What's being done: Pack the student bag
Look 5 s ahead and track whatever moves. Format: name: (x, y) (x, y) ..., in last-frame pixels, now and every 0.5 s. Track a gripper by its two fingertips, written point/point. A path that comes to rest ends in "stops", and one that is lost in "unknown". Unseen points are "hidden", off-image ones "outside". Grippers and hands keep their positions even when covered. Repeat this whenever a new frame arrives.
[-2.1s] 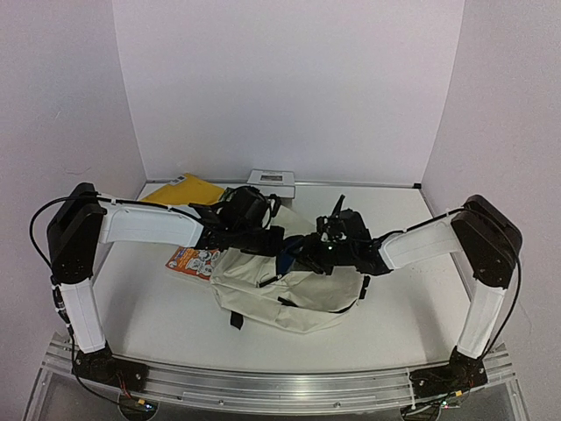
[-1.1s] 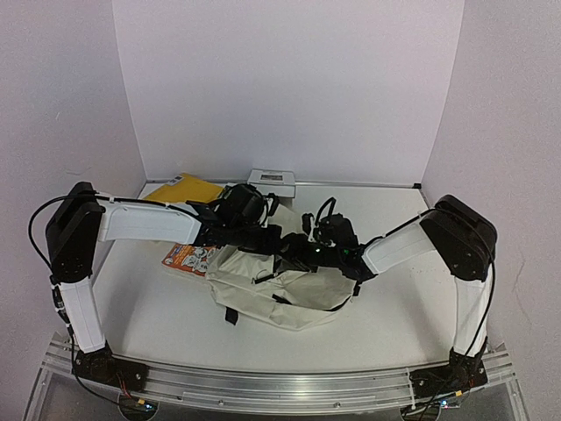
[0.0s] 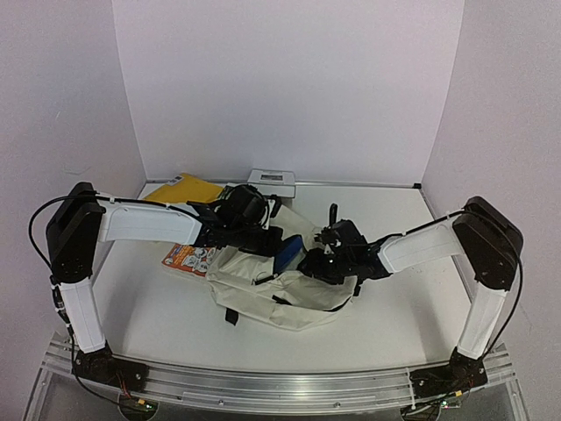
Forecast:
cream backpack: (284, 272) (288, 273) (291, 273) (302, 268) (305, 279) (307, 286) stops
blue pencil case: (287, 254) (285, 247) (283, 240) (288, 231) hidden hidden hidden hidden hidden hidden hidden
robot's left gripper: (282, 248)/(283, 248) (281, 247)/(282, 247) (277, 231)/(277, 231) (273, 216)/(274, 216) (295, 249)/(295, 249) (294, 257)/(308, 259) (244, 248)/(267, 245) (221, 283)/(246, 278) (229, 297)/(247, 288) (234, 299)/(243, 294) (237, 294)/(240, 293)
robot's right gripper: (300, 267)/(314, 272) (307, 256)/(307, 256) (303, 230)/(303, 230) (309, 218)/(309, 218) (317, 243)/(318, 244) (317, 232)/(333, 236) (277, 274)/(291, 270) (274, 297)/(284, 287) (283, 304)/(288, 294) (284, 301)/(285, 300) (289, 285)/(289, 285)

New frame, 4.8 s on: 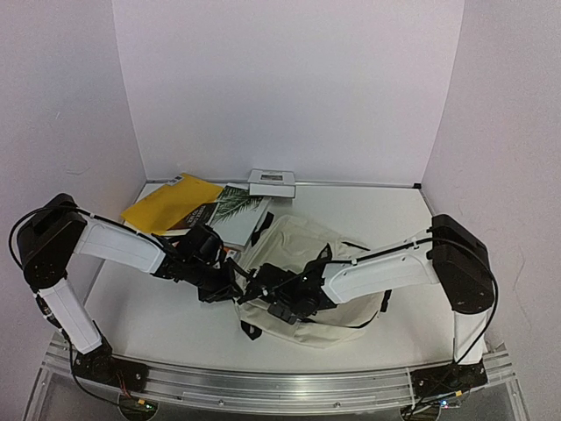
cream backpack: (309, 284) (305, 279) (306, 272) (306, 270) (306, 270) (306, 270) (306, 270) (307, 269) (306, 271) (305, 275) (302, 282)
robot's left gripper: (238, 295)/(241, 294) (232, 284)/(235, 284) (221, 270)/(237, 270) (259, 243)/(278, 251) (287, 261)/(300, 267) (286, 267)/(297, 271) (294, 265)/(299, 266) (296, 265)/(296, 265) (294, 264)/(294, 265) (291, 269)/(292, 269) (278, 287)/(278, 287)
robot's right gripper: (286, 294)/(286, 294) (297, 261)/(298, 261) (300, 246)/(300, 246) (295, 247)/(295, 247) (297, 244)/(298, 244) (298, 244)/(298, 244) (297, 245)/(298, 245) (304, 241)/(304, 241) (307, 236)/(307, 236) (310, 239)/(310, 239) (332, 231)/(332, 231)

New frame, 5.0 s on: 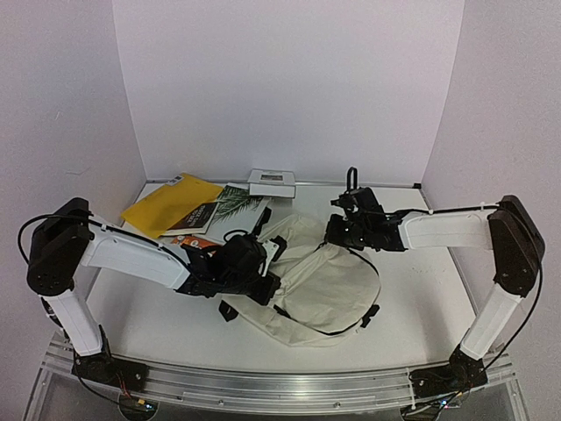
robot's left gripper: (278, 287)/(278, 287) (281, 270)/(293, 277) (301, 253)/(317, 262) (313, 257)/(315, 258) (311, 256)/(312, 256) (302, 263)/(302, 263) (280, 254)/(300, 260) (219, 257)/(245, 249) (207, 297)/(226, 283) (218, 301)/(230, 291) (224, 298)/(228, 295)
robot's right gripper: (332, 232)/(332, 232) (325, 228)/(325, 228) (324, 230)/(324, 230) (325, 230)/(325, 230) (330, 227)/(330, 227) (332, 239)/(332, 239) (334, 212)/(350, 218) (296, 231)/(306, 230) (261, 311)/(271, 306) (266, 318)/(275, 314) (271, 317)/(271, 316)

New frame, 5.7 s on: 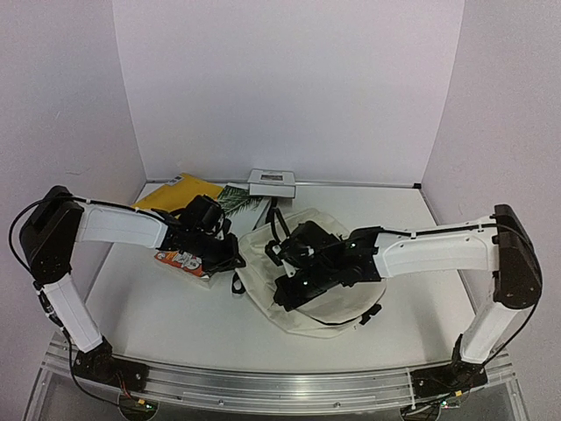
cream backpack: (309, 274) (312, 266) (314, 263) (318, 267) (321, 270) (325, 272) (326, 269) (328, 260) stops
robot's left gripper: (242, 265)/(244, 264) (254, 234)/(256, 234) (249, 222)/(263, 220) (254, 253)/(280, 249) (249, 287)/(270, 280) (264, 281)/(265, 280) (275, 249)/(276, 249) (272, 221)/(279, 221) (248, 237)/(268, 234) (236, 257)/(257, 252) (238, 258)/(257, 253)
robot's right gripper: (276, 300)/(277, 300) (280, 303)/(280, 303) (284, 311)/(285, 311) (280, 308)/(280, 308) (276, 305)/(276, 305) (278, 311)/(278, 311) (277, 308)/(277, 308) (274, 321)/(274, 321) (278, 291)/(288, 289) (273, 288)/(291, 277) (284, 285)/(294, 277)

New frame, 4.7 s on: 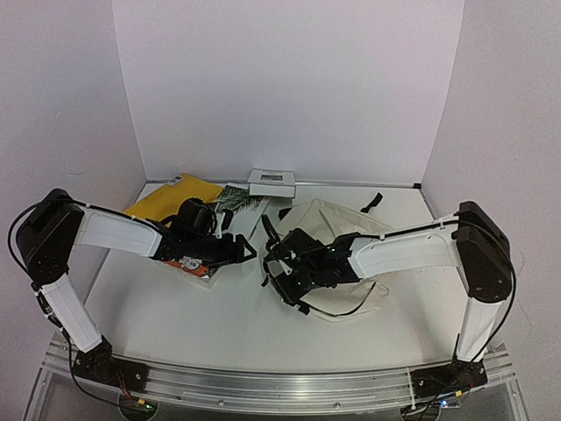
robot's left gripper: (235, 259)/(255, 254) (241, 259)/(259, 254) (253, 263)/(266, 259) (265, 263)/(275, 259) (273, 259)/(276, 258) (272, 266)/(272, 265) (269, 269)/(269, 269) (269, 273)/(269, 273) (273, 273)/(274, 273) (279, 282)/(280, 282) (288, 295)/(288, 295)
robot's right gripper: (278, 289)/(297, 276) (289, 278)/(290, 278) (293, 258)/(293, 258) (290, 260)/(290, 260) (289, 262)/(290, 262) (279, 255)/(298, 250) (265, 251)/(278, 250) (264, 255)/(270, 254) (268, 247)/(269, 247) (271, 225)/(271, 225) (274, 216)/(274, 216)

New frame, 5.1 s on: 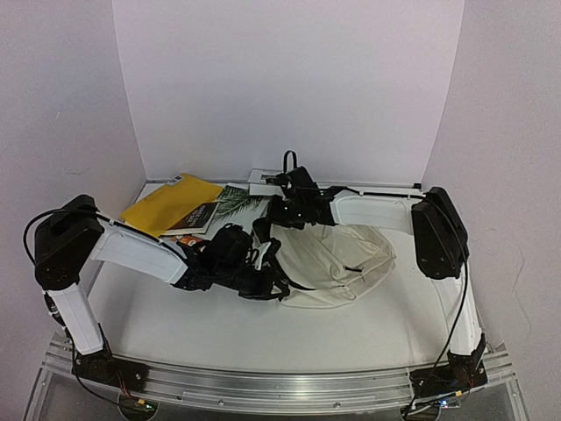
robot's left gripper: (288, 294)/(289, 294) (265, 282)/(283, 281) (248, 263)/(265, 256) (253, 262)/(269, 253) (258, 259)/(273, 252) (262, 258)/(270, 254) (264, 255)/(265, 255) (262, 254)/(262, 253) (260, 253)/(261, 252) (257, 252)/(261, 250) (251, 254)/(265, 244)
robot's right gripper: (274, 215)/(274, 215) (280, 203)/(302, 209) (275, 281)/(288, 282) (278, 313)/(291, 312) (279, 308)/(290, 308) (276, 304)/(285, 304) (281, 302)/(281, 302) (299, 301)/(300, 301) (310, 300)/(310, 300) (317, 290)/(317, 290) (314, 295)/(314, 295)

